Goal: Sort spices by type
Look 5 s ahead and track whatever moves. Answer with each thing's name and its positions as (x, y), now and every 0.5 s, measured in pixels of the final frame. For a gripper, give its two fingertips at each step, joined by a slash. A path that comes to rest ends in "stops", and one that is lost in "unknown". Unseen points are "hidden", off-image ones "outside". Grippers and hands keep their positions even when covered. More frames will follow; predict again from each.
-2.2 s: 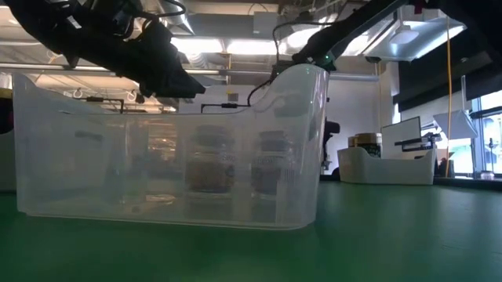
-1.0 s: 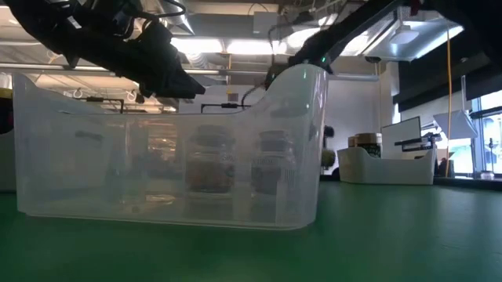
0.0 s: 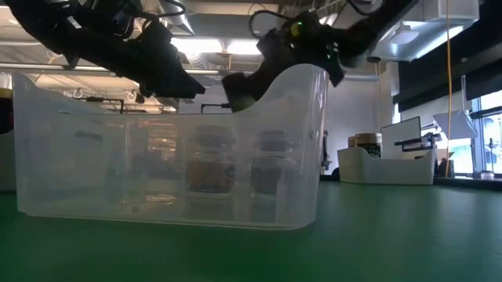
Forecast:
small jar of green herbs: (242, 99) (229, 130) hidden hidden hidden hidden hidden hidden hidden hidden hidden
robot's left gripper: (196, 95)/(204, 91) (196, 95)/(204, 90) (196, 95)/(204, 90) (196, 95)/(204, 90) (196, 95)/(204, 90) (197, 92)/(205, 87) (199, 90)/(207, 82) (200, 88)/(207, 78) (200, 84)/(208, 74) stops
robot's right gripper: (230, 91)/(228, 96) (215, 117)/(219, 118) (208, 134)/(214, 135) (209, 139)/(220, 139) (244, 88)/(246, 90) (305, 41)/(298, 48) (450, 37)/(426, 58) outside outside outside outside

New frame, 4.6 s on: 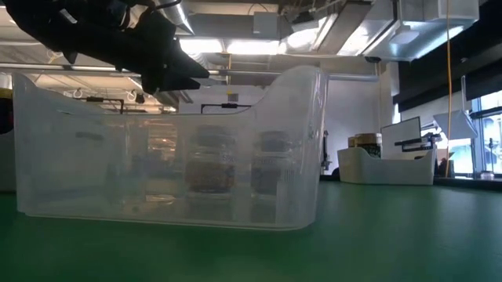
tall spice bottle with yellow lid: hidden hidden (445, 93) (339, 88) (280, 121) (254, 144) (247, 148) stops
robot's left gripper: (200, 85)/(208, 74) (200, 84)/(208, 74) (204, 82)/(209, 70) (204, 82)/(209, 70) (204, 82)/(209, 70) (204, 82)/(209, 70) (204, 81)/(209, 70) (209, 66)/(212, 50) (248, 63)/(252, 43) (263, 92)/(274, 76) (254, 112)/(265, 100)
robot's right gripper: outside outside (459, 64)/(444, 70) (355, 74)/(348, 75) (283, 102)/(281, 102) (282, 132)/(278, 129) (278, 127)/(271, 124) (346, 82)/(329, 82) (334, 45)/(322, 44) (330, 15)/(322, 15) (330, 17)/(322, 17)

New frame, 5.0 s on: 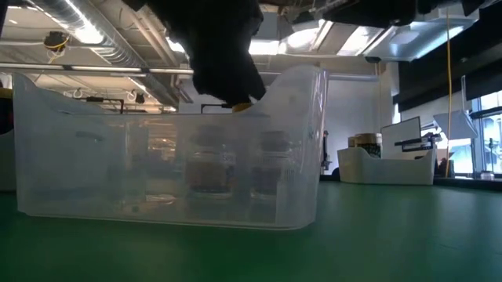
tall spice bottle with yellow lid: (246, 150) (245, 149) (244, 148) (175, 113) (106, 78) (38, 42) (35, 45) (16, 56) hidden hidden hidden
robot's left gripper: (254, 112)/(265, 100) (260, 125)/(270, 117) (261, 122)/(267, 115) (218, 42)/(221, 21) (149, 16)/outside (68, 47)/(78, 31) (59, 48)/(71, 38) (42, 59)/(51, 50) (39, 97)/(51, 94) (49, 106)/(61, 104) (34, 114)/(45, 113)
robot's right gripper: (330, 17)/(322, 17) (332, 12)/(322, 14) (332, 13)/(322, 15) (332, 13)/(322, 15) (332, 13)/(322, 14) (332, 12)/(322, 14) (332, 8)/(322, 10) (330, 4)/(318, 7) stops

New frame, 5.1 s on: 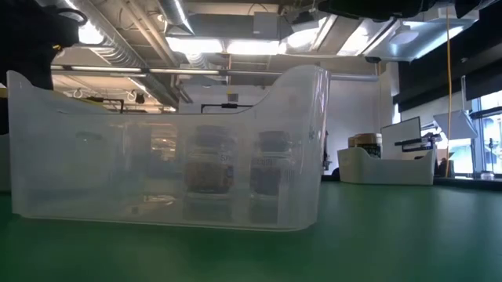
robot's left gripper: (31, 114)/(42, 112) (5, 105)/(13, 100) outside outside (2, 84)/(8, 77) (15, 76)/(23, 63) (31, 61)/(40, 38) (110, 7)/outside (167, 6)/outside (209, 31)/(220, 0) (245, 31)/outside
robot's right gripper: (330, 4)/(318, 7) (330, 5)/(318, 8) (330, 2)/(318, 6) (330, 2)/(318, 6) (330, 1)/(318, 7) outside/(318, 5) outside outside outside stops

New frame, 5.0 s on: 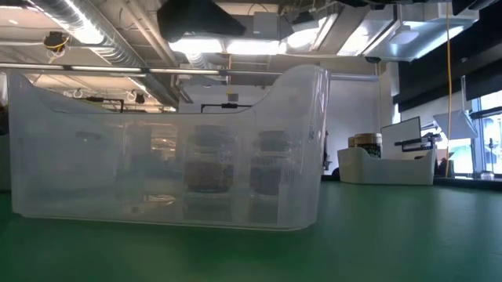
robot's left gripper: (245, 31)/outside (262, 51)/(276, 9) (249, 48)/(261, 17) (233, 57)/(233, 44) (191, 59)/(190, 38) (203, 46)/(210, 22) (159, 86)/(177, 87) (121, 111)/(141, 117) (127, 119)/(145, 125) (128, 117)/(147, 122) (124, 126)/(140, 134)
robot's right gripper: outside outside outside/(320, 6) (353, 61)/(359, 65) (356, 94)/(371, 97) (331, 89)/(345, 95) (315, 99)/(325, 102) (315, 108)/(325, 108) (315, 109)/(325, 108) (320, 114)/(329, 112) (319, 113)/(327, 113)

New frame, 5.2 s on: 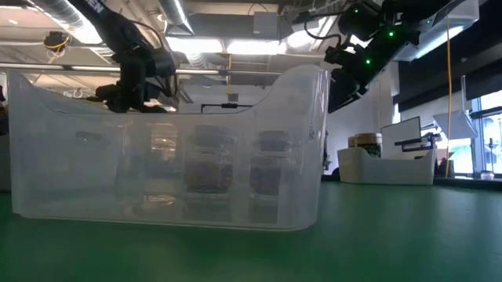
small jar of brown spice: hidden hidden hidden hidden hidden hidden hidden hidden hidden (174, 114) (225, 47)
robot's left gripper: (124, 126)/(140, 135) (121, 134)/(135, 146) (122, 141)/(136, 152) (139, 136)/(155, 141) (141, 121)/(158, 124) (130, 121)/(148, 127) (128, 125)/(150, 131) (124, 143)/(147, 147) (131, 147)/(147, 150) (163, 97)/(177, 94) (218, 46)/(228, 31)
robot's right gripper: (319, 113)/(327, 113) (321, 115)/(329, 114) (320, 115)/(328, 114) (320, 114)/(328, 114) (320, 114)/(328, 114) (321, 115)/(328, 114) (321, 115)/(328, 114) (322, 116)/(329, 115) (322, 116)/(329, 115) (323, 92)/(325, 99) (361, 53)/(353, 69)

